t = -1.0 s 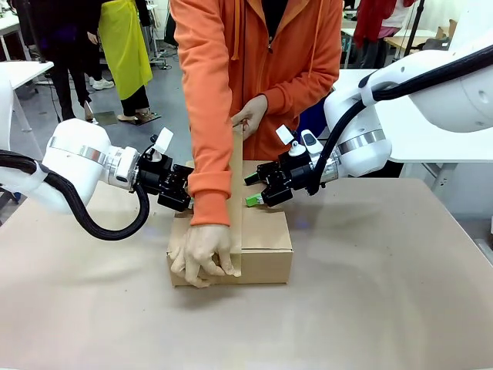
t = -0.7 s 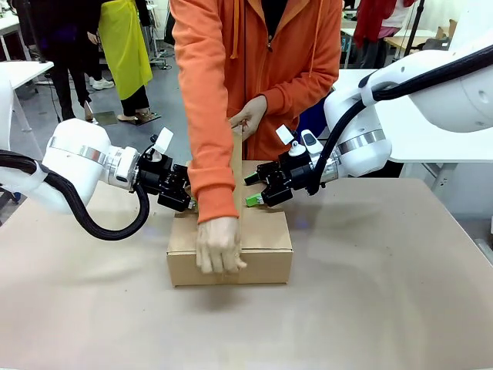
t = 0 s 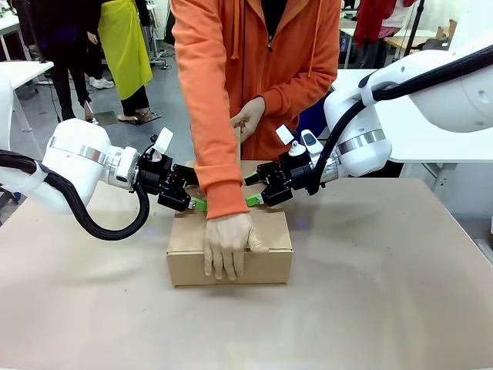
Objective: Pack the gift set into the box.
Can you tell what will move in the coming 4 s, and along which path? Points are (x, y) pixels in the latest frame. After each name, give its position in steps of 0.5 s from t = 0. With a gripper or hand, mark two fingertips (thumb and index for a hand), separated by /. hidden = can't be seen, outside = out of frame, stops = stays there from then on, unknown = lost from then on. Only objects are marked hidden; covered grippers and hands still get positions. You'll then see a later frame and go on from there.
hand on the left: (268, 250)/(240, 276) (263, 218)/(239, 249) (259, 186)/(238, 223) (252, 158)/(239, 194) (246, 140)/(241, 168) (236, 143)/(231, 166) (216, 160)/(212, 170) outside outside
hand on the right: (229, 125)/(236, 141) (230, 131)/(238, 147) (231, 138)/(239, 153) (234, 142)/(241, 158) (237, 142)/(243, 160) (244, 150)/(252, 163) (262, 159)/(271, 169) (267, 164)/(276, 175) (273, 169)/(281, 180)
robot's left gripper: (209, 207)/(213, 186) (209, 207)/(213, 186) (209, 207)/(213, 186) (209, 207)/(213, 186) (209, 207)/(213, 186) (209, 207)/(213, 186) (209, 207)/(213, 186) (209, 207)/(213, 185) (151, 196)/(157, 169)
robot's right gripper: (244, 184)/(246, 201) (244, 184)/(246, 201) (244, 184)/(246, 201) (244, 184)/(246, 201) (244, 184)/(246, 201) (244, 184)/(246, 201) (244, 184)/(246, 201) (244, 184)/(246, 201) (291, 163)/(290, 181)

